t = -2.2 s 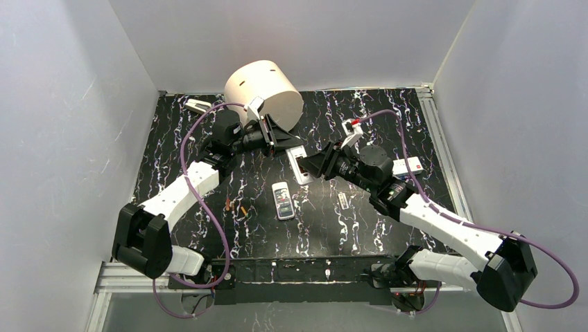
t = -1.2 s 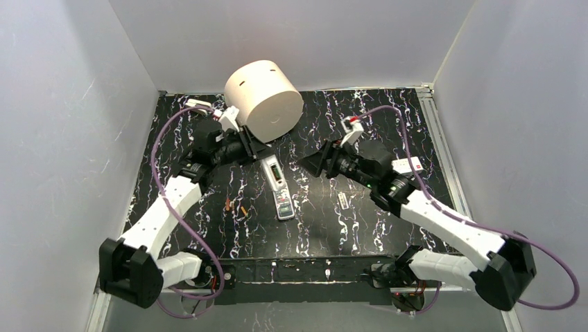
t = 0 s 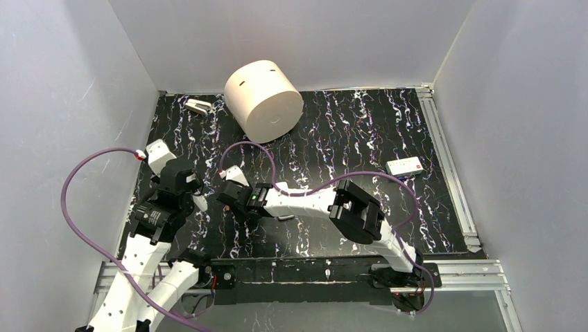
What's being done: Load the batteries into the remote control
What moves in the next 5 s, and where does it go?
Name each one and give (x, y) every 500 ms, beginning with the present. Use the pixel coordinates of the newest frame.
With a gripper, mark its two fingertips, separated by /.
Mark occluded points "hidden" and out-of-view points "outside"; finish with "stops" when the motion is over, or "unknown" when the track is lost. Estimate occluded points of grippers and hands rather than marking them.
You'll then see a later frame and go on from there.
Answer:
white remote control: (198, 200) (198, 200) (209, 193) (265, 183) (291, 186) (291, 186) (292, 187) (293, 186) (293, 159) (293, 142) (292, 141)
orange battery: hidden hidden hidden (295, 172) (293, 186) (294, 187) hidden hidden (296, 159) (295, 141) (294, 141)
robot's left gripper: (183, 177)/(187, 174) (184, 177)/(188, 174) (201, 172)/(205, 170) (268, 165)/(271, 164) (293, 170)/(295, 168) (294, 170)/(296, 168) (295, 170)/(296, 168) (294, 168)/(294, 166) (291, 139)/(290, 135) (289, 125)/(288, 122) (289, 124)/(287, 121)
robot's right gripper: (240, 213)/(251, 207) (244, 214)/(249, 211) (257, 210)/(259, 209) (296, 180)/(298, 180) (295, 190)/(297, 190) (296, 192)/(298, 192) (292, 193)/(299, 191) (286, 181)/(303, 178) (299, 153)/(319, 155) (296, 142)/(307, 149) (299, 136)/(307, 145)

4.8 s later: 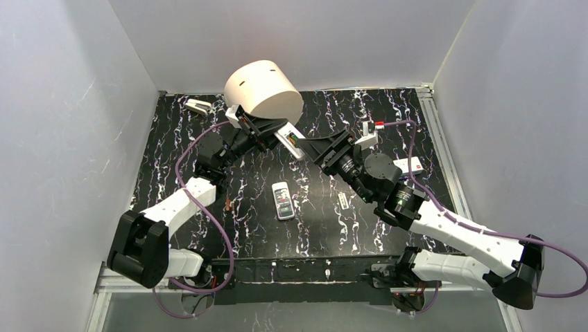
white remote control: (292, 140) (292, 141) (292, 141) (289, 140) (290, 150) (289, 153) (288, 155) (284, 169) (273, 182) (269, 187) (267, 189)
orange battery: (294, 140) (294, 141) (294, 141) (291, 140) (291, 151) (290, 153) (289, 155) (285, 170) (274, 183) (271, 188) (269, 190)
robot's left gripper: (289, 124)/(287, 121) (289, 125)/(287, 122) (289, 125)/(287, 122) (287, 125)/(285, 122) (285, 129)/(284, 127) (286, 133)/(286, 131) (286, 132)/(286, 130) (282, 146)/(283, 146) (270, 161)/(272, 160) (267, 166)/(269, 165) (266, 167)/(268, 167)
robot's right gripper: (299, 139)/(307, 148) (295, 137)/(302, 146) (293, 140)/(298, 146) (289, 142)/(292, 146) (296, 145)/(303, 151) (290, 155)/(294, 156) (288, 154)/(295, 157) (301, 156)/(315, 157) (325, 177)/(347, 177) (338, 197)/(357, 195) (338, 196)/(348, 196)

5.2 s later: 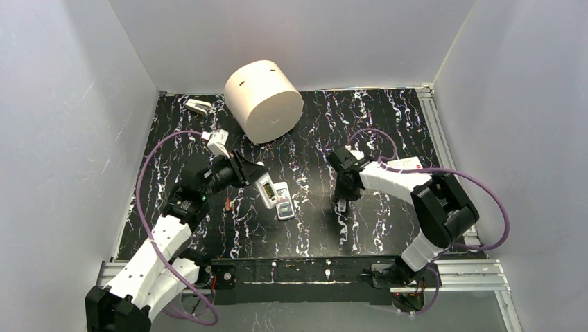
white remote control: (266, 190) (265, 193) (264, 196) (264, 197) (264, 197) (263, 198) (263, 198) (266, 200) (278, 201) (289, 196) (290, 197)
orange battery: (268, 191) (266, 194) (266, 196) (266, 197) (266, 197) (265, 198) (265, 198) (268, 200) (280, 201) (291, 195) hidden
small white battery cover: (342, 205) (336, 206) (334, 206) (335, 211) (337, 223) (334, 228) hidden hidden hidden hidden hidden
robot's left gripper: (264, 168)/(267, 168) (260, 172)/(263, 172) (261, 174)/(263, 173) (261, 175)/(263, 174) (262, 176)/(264, 175) (260, 176)/(263, 176) (260, 178)/(262, 177) (261, 178)/(263, 177) (279, 183)/(281, 182) (292, 177)/(293, 175) (294, 178)/(296, 176)
robot's right gripper: (339, 198)/(346, 200) (326, 199)/(340, 210) (330, 197)/(349, 199) (338, 202)/(353, 202) (341, 226)/(358, 225) (335, 224)/(353, 222) (328, 230)/(343, 228) (330, 229)/(337, 228) (314, 211)/(321, 210) (298, 204)/(305, 203) (292, 204)/(298, 202)

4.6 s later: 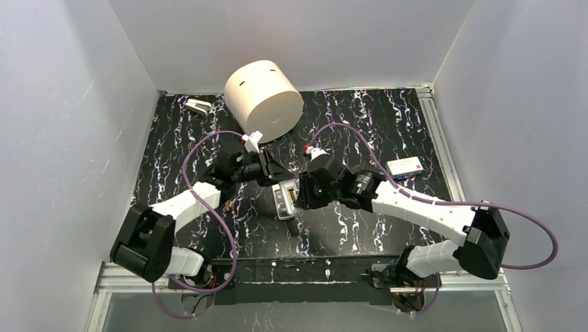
white remote control: (290, 196) (290, 198) (290, 200) (291, 201) (292, 202) (292, 198) (291, 190) (287, 189) (284, 190) stops
robot's right gripper: (296, 204)/(303, 203) (292, 204)/(299, 202) (292, 205)/(299, 202) (291, 205)/(298, 203) (291, 207)/(301, 204) (288, 202)/(306, 198) (286, 191)/(306, 191) (280, 189)/(291, 187) (281, 190)/(287, 189) (280, 189)/(285, 187) (279, 189)/(283, 186)

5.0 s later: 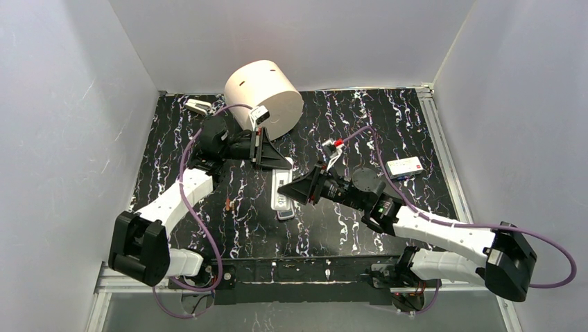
white remote control: (281, 188) (278, 184) (283, 180) (280, 181) (317, 155) (355, 167) (362, 173) (357, 175) (352, 175) stops
robot's left gripper: (291, 168)/(291, 166) (290, 166)/(289, 165) (291, 161)/(290, 161) (289, 161)/(289, 160) (267, 163)/(283, 159) (255, 180)/(275, 174) (256, 180)/(276, 175) (257, 181)/(277, 176) (255, 181)/(275, 176) (236, 174)/(259, 168) (233, 179)/(256, 171)
robot's right gripper: (279, 189)/(282, 186) (276, 187)/(279, 185) (280, 183)/(285, 181) (277, 184)/(279, 183) (311, 161)/(317, 162) (361, 170)/(367, 168) (363, 173)/(368, 170) (354, 178)/(362, 174) (336, 171)/(353, 166) (284, 190)/(306, 184) (271, 204)/(296, 197)

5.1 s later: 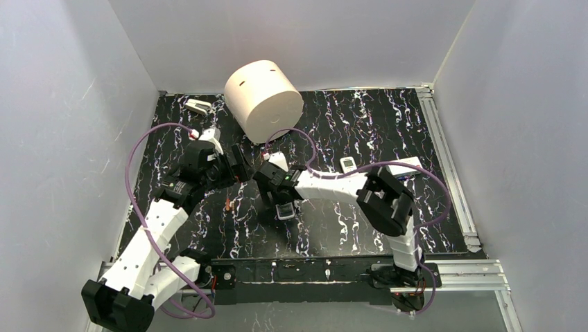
remote control with grey keypad: (283, 200) (283, 196) (280, 163) (274, 143) (272, 140) (269, 149) (265, 159) (264, 168) (264, 171) (267, 141) (262, 130)
robot's left gripper: (231, 178)/(254, 170) (229, 178)/(252, 169) (250, 173)/(268, 168) (273, 172)/(281, 168) (278, 160)/(278, 158) (273, 170)/(279, 172) (260, 176)/(268, 185) (258, 180)/(265, 193) (251, 171)/(269, 192) (256, 136)/(269, 137) (261, 128)/(262, 126)
robot's right gripper: (271, 203)/(294, 196) (274, 200)/(290, 196) (278, 158)/(291, 161) (271, 140)/(273, 143) (272, 138)/(271, 140) (268, 139)/(278, 143) (270, 160)/(287, 159) (269, 172)/(277, 171) (270, 167)/(272, 168) (282, 127)/(284, 126) (272, 129)/(273, 129)

